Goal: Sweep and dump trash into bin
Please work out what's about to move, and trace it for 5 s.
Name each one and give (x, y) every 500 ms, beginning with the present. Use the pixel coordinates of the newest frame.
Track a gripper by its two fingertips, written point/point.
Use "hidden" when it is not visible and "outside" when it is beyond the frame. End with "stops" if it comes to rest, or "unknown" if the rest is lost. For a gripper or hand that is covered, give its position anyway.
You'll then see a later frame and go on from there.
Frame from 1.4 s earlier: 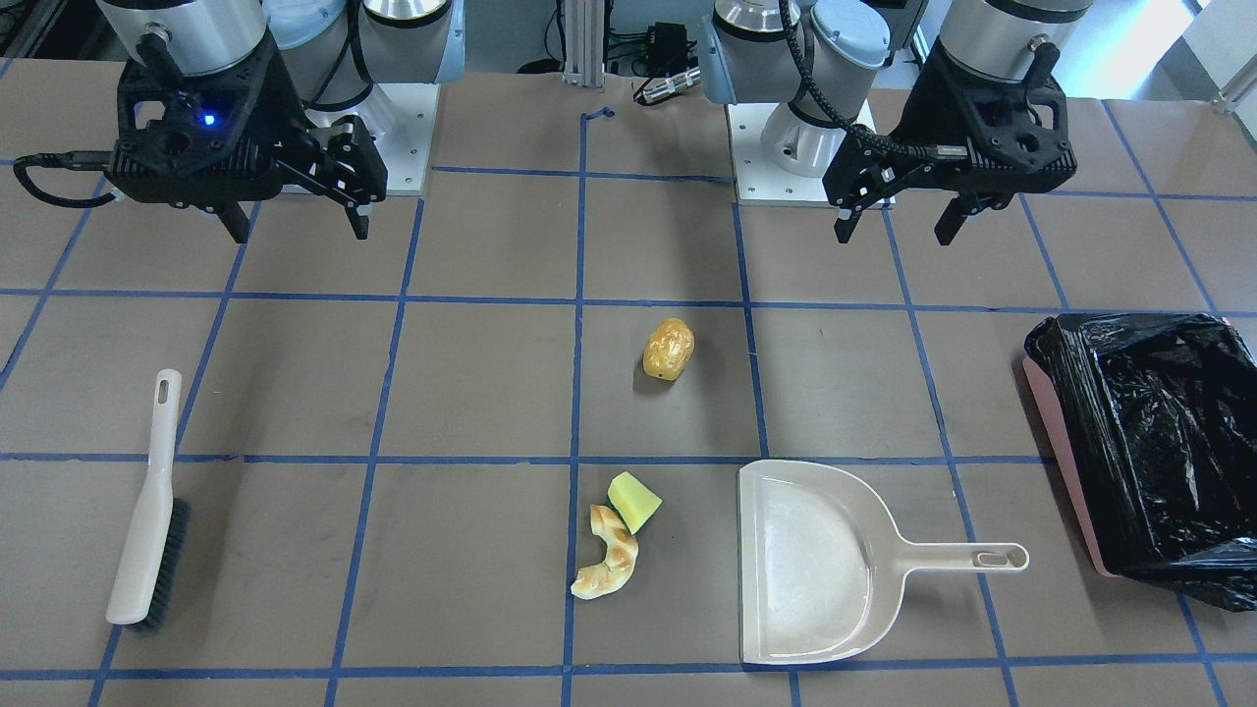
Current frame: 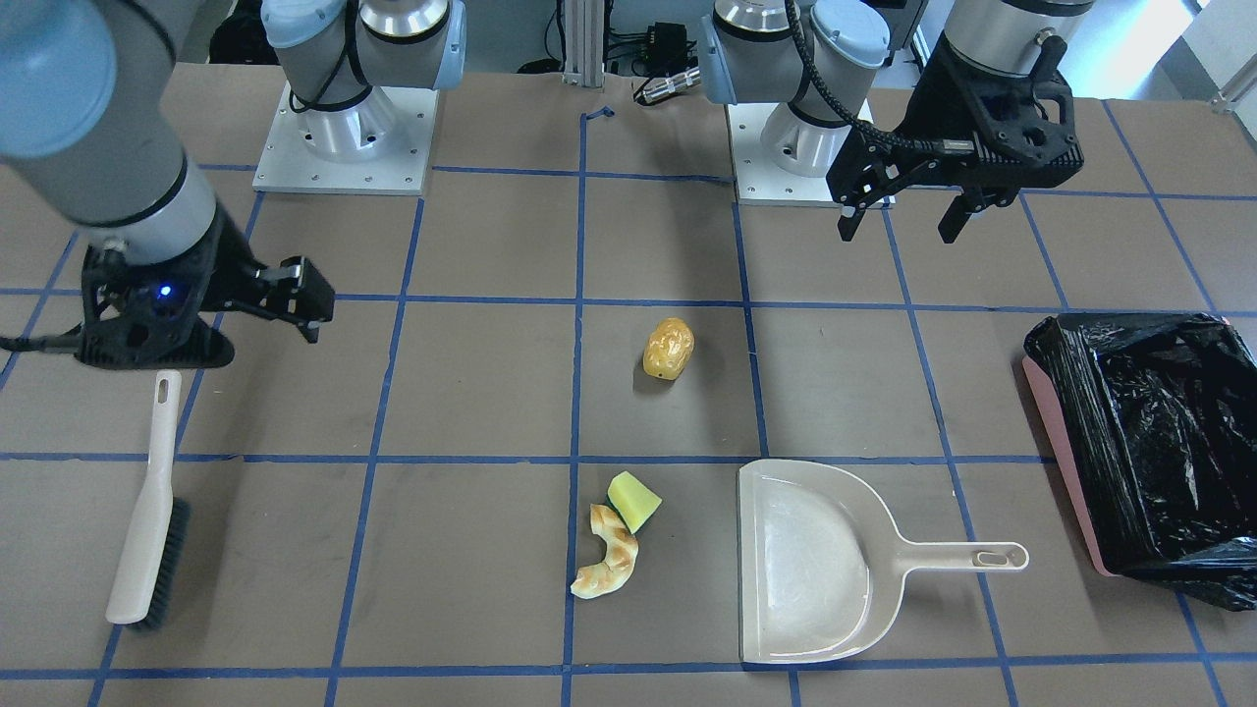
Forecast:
white hand brush: (149, 509) (149, 509) (149, 509) (149, 509) (149, 509) (150, 508) (153, 507) (144, 514) (161, 526) (258, 526) (274, 521)
robot's left gripper: (938, 241)/(845, 238) (937, 241)/(845, 238) (937, 240)/(845, 238) (938, 240)/(846, 238) (939, 240)/(847, 238) (942, 240)/(849, 238) (941, 240)/(849, 238) (944, 240)/(851, 238) (942, 264)/(864, 285) (948, 321)/(918, 378) (946, 402)/(947, 472)
robot's right gripper: (318, 328)/(215, 330) (194, 467)/(93, 476) (168, 452)/(78, 459) (199, 404)/(120, 410) (203, 395)/(136, 403) (200, 394)/(146, 399) (188, 396)/(162, 398) (178, 399)/(154, 400) (203, 397)/(176, 397) (308, 382)/(281, 379) (355, 375)/(329, 369)

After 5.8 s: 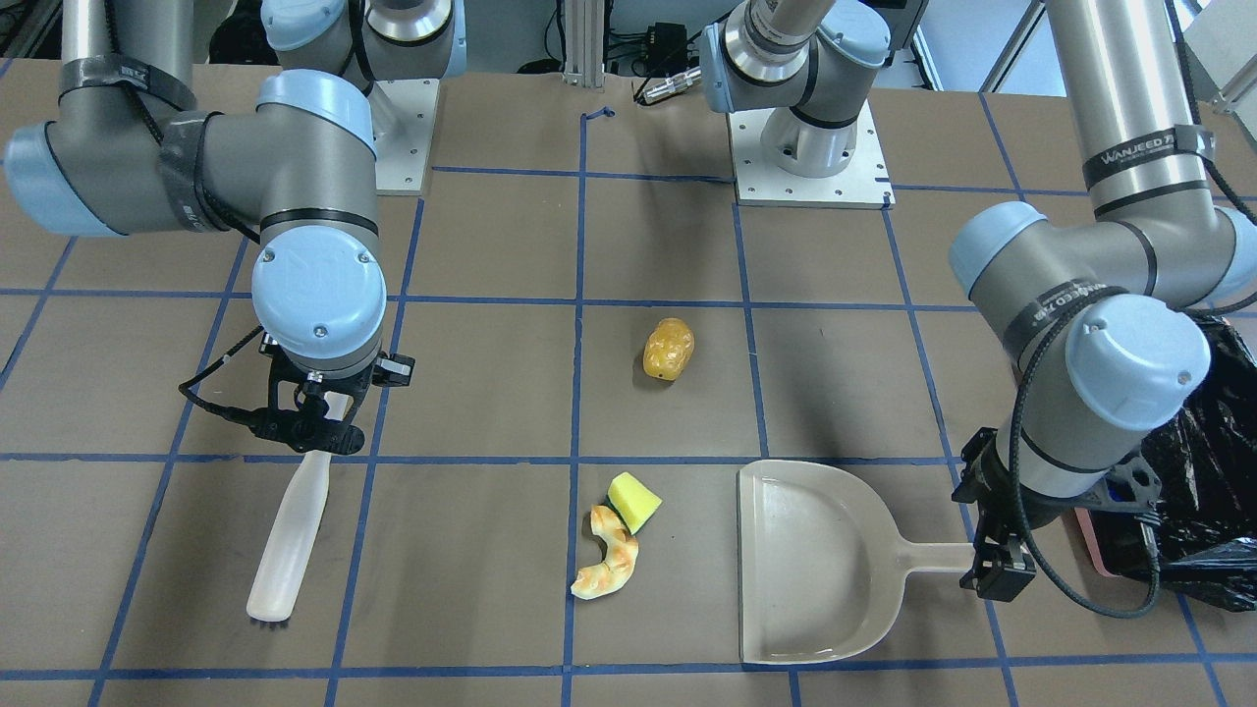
white hand brush: (299, 513) (352, 523) (406, 534) (468, 525) (535, 495) (549, 500) (582, 503) (616, 506) (649, 508) (706, 525) (753, 540)
beige dustpan: (835, 562) (835, 562) (835, 562) (839, 562) (845, 562) (818, 564) stops
yellow-green sponge piece: (634, 501) (634, 501) (634, 501) (634, 501) (634, 501) (634, 501) (652, 501) (670, 502) (689, 503) (746, 519) (800, 535)
curved croissant: (609, 554) (609, 554) (609, 554) (609, 554) (609, 554) (609, 554) (632, 557) (657, 561) (682, 565) (744, 587) (801, 607)
robot's left gripper: (958, 505)/(967, 585) (956, 524)/(964, 603) (951, 533)/(958, 610) (949, 557)/(951, 585) (965, 556)/(969, 586) (933, 549)/(937, 578) (928, 542)/(933, 570) stops
robot's right gripper: (359, 375)/(334, 369) (367, 389)/(342, 383) (436, 417)/(413, 411) (522, 404)/(501, 397) (595, 384)/(576, 376) (604, 385)/(585, 378) (606, 381)/(587, 375) (626, 380)/(606, 376) (674, 386)/(654, 382) (725, 402)/(705, 399) (775, 412)/(754, 411)

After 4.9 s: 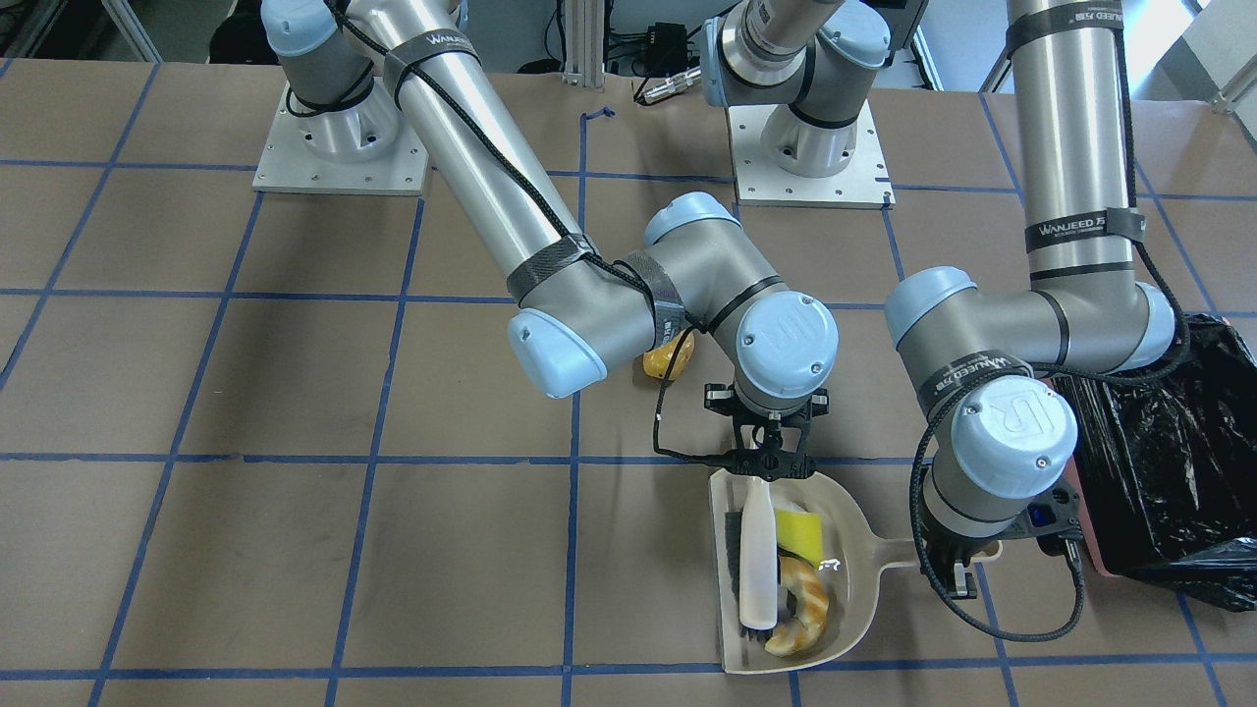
white hand brush: (756, 540) (737, 540) (645, 487) (543, 426) (565, 363) (600, 317) (638, 329) (676, 341) (708, 355) (698, 381) (630, 411)
beige dustpan: (809, 566) (809, 566) (807, 536) (804, 502) (804, 446) (804, 400) (799, 399) (794, 398) (789, 397) (782, 399) (773, 400)
golden-brown potato: (668, 350) (668, 350) (668, 350) (668, 350) (668, 350) (674, 351) (700, 355) (726, 359) (748, 365) (747, 374) (741, 377)
yellow-green sponge piece: (797, 534) (810, 538) (808, 510) (804, 478) (805, 424) (806, 381) (801, 380) (796, 380) (792, 380) (793, 387) (789, 390)
curved croissant: (799, 607) (810, 607) (807, 578) (802, 545) (803, 486) (804, 437) (797, 435) (791, 432) (785, 431) (782, 437) (775, 439)
robot's left gripper: (921, 542)/(927, 571) (921, 542)/(927, 571) (921, 538)/(927, 566) (915, 488)/(920, 515) (915, 423)/(919, 448) (903, 376)/(906, 399) (875, 360)/(879, 381) (881, 368)/(887, 389) (880, 371)/(886, 391) (878, 372)/(884, 393) (869, 376)/(875, 397)
robot's right gripper: (768, 412)/(747, 410) (747, 409)/(726, 409) (651, 394)/(628, 392) (566, 298)/(543, 295) (572, 225)/(552, 220) (632, 220)/(614, 215) (654, 226)/(637, 221) (680, 241)/(662, 236) (740, 255)/(721, 253) (737, 268)/(718, 267) (652, 294)/(632, 294)

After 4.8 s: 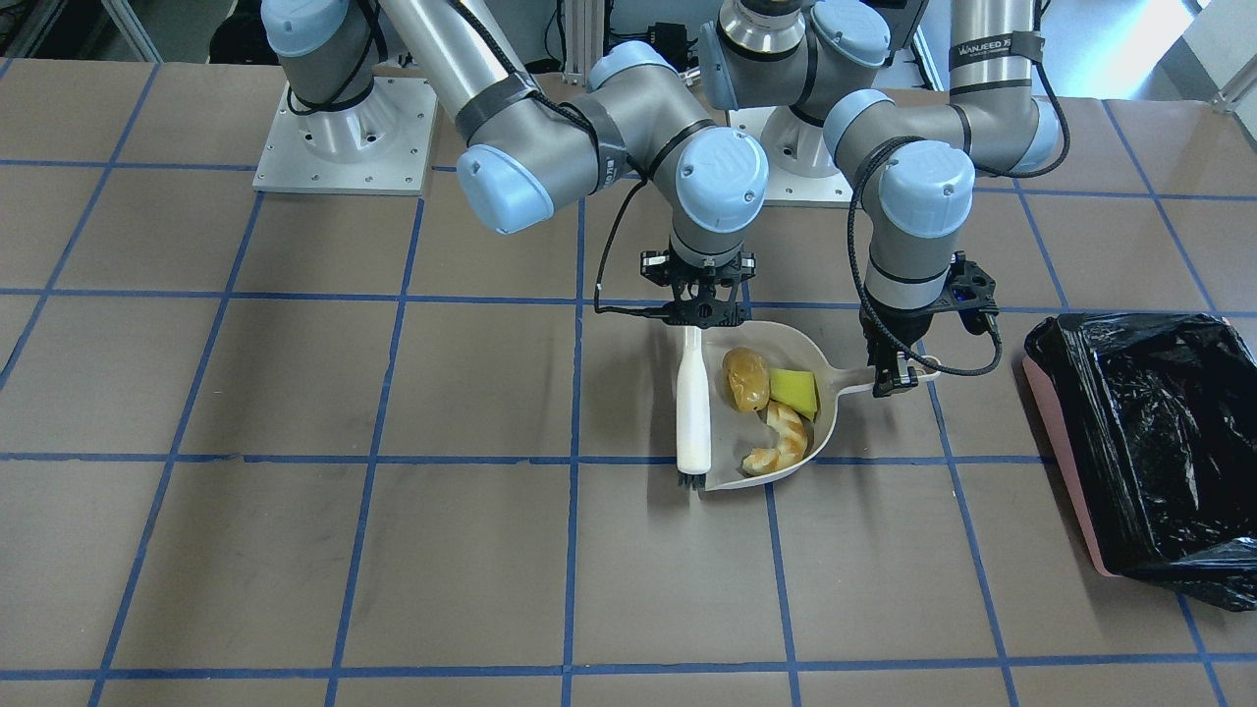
white hand brush: (693, 395) (554, 431) (386, 476) (215, 522) (176, 526) (150, 525) (138, 516) stops
beige dustpan: (778, 401) (767, 399) (810, 400) (860, 402) (976, 388) (1099, 373) (1198, 358) (1232, 368) (1250, 389) (1246, 426) (1248, 458)
golden-brown potato: (746, 379) (734, 376) (776, 373) (825, 371) (941, 356) (1064, 340) (1162, 327) (1208, 339) (1240, 357) (1250, 384) hidden
yellow-green sponge piece: (793, 391) (783, 389) (829, 391) (883, 393) (1002, 381) (1127, 367) (1222, 357) hidden hidden hidden (1139, 401)
curved croissant: (780, 440) (769, 438) (815, 445) (869, 453) (989, 439) (1115, 422) (1211, 410) (1236, 424) (1251, 432) hidden (1133, 452)
robot's left gripper: (873, 375)/(879, 395) (863, 376)/(869, 397) (875, 370)/(882, 394) (970, 383)/(979, 408) (1111, 388)/(1124, 414) (1252, 361)/outside outside outside outside outside outside
robot's right gripper: (699, 286)/(679, 286) (566, 305)/(544, 306) (381, 349)/(356, 350) (256, 385)/(230, 386) (168, 437)/(142, 437) (172, 428)/(147, 428) (179, 399)/(155, 398) stops

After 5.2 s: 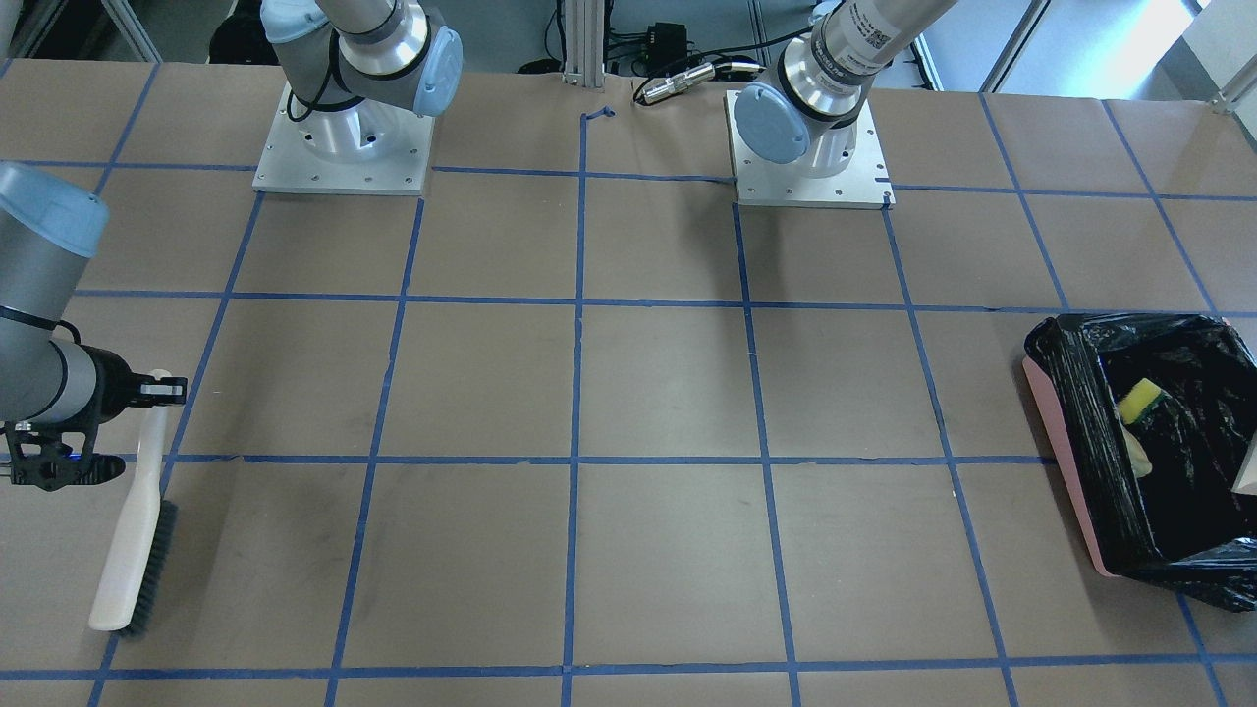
beige dustpan: (1249, 469) hidden hidden hidden (1242, 468) (1134, 475) (1027, 482) (917, 505) (848, 533) (836, 548) (825, 564)
yellow-green sponge piece: (1139, 401) (1149, 410) (1158, 420) (1161, 422) (1161, 422) hidden hidden hidden hidden hidden (1161, 422)
robot's left gripper: outside outside outside outside outside outside (1245, 476)/(1255, 506) (1048, 494)/(1056, 524) (958, 528)/(964, 557) (943, 549)/(949, 578) (933, 553)/(939, 582)
robot's right gripper: (177, 398)/(154, 397) (179, 400)/(156, 400) (180, 409)/(155, 409) (189, 418)/(137, 417) (155, 429)/(83, 428) (98, 336)/outside (147, 223)/(32, 217) (306, 215)/(195, 204) (298, 278)/(179, 266) (290, 277)/(169, 272) (289, 271)/(167, 268)

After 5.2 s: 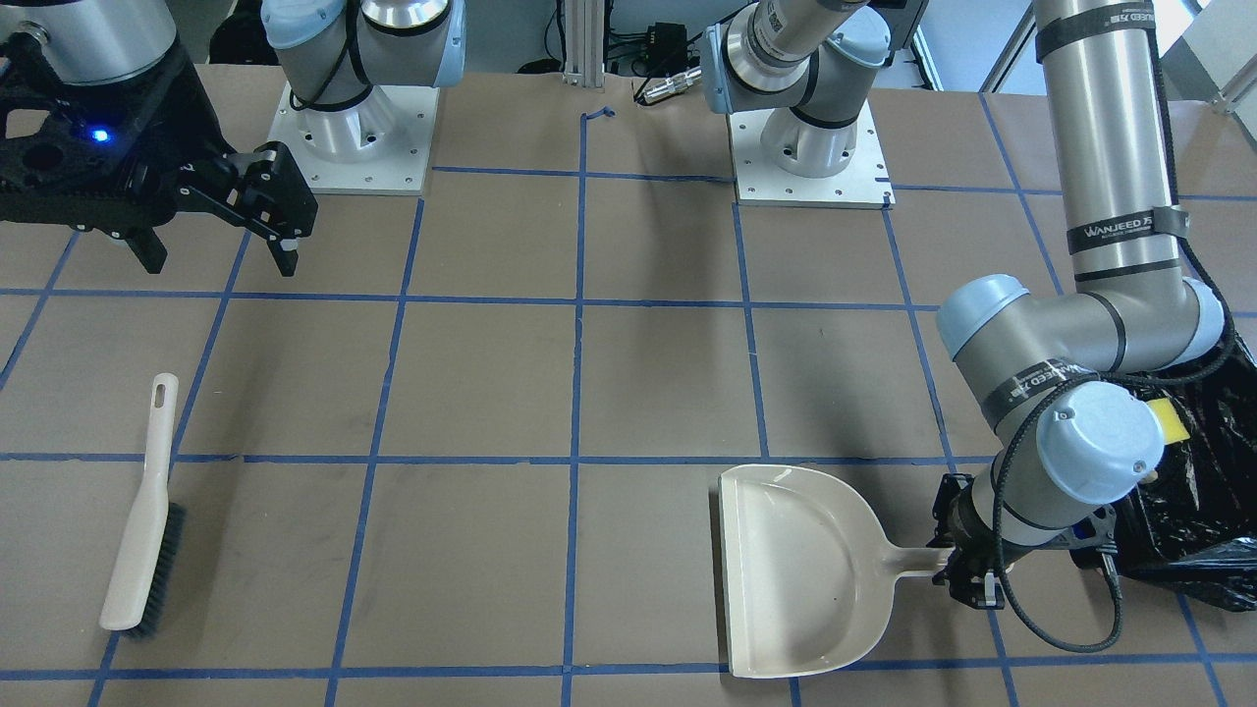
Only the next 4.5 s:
beige dustpan: (821, 570) (826, 574) (831, 577) (838, 575) (845, 573) stops
robot's left gripper: (932, 553)/(938, 582) (935, 555)/(942, 583) (938, 562)/(945, 591) (937, 559)/(943, 587) (950, 551)/(957, 579) (968, 543)/(977, 576) (960, 531)/(964, 574) (958, 472)/(932, 536) (939, 436)/(877, 475) (945, 349)/(866, 371)

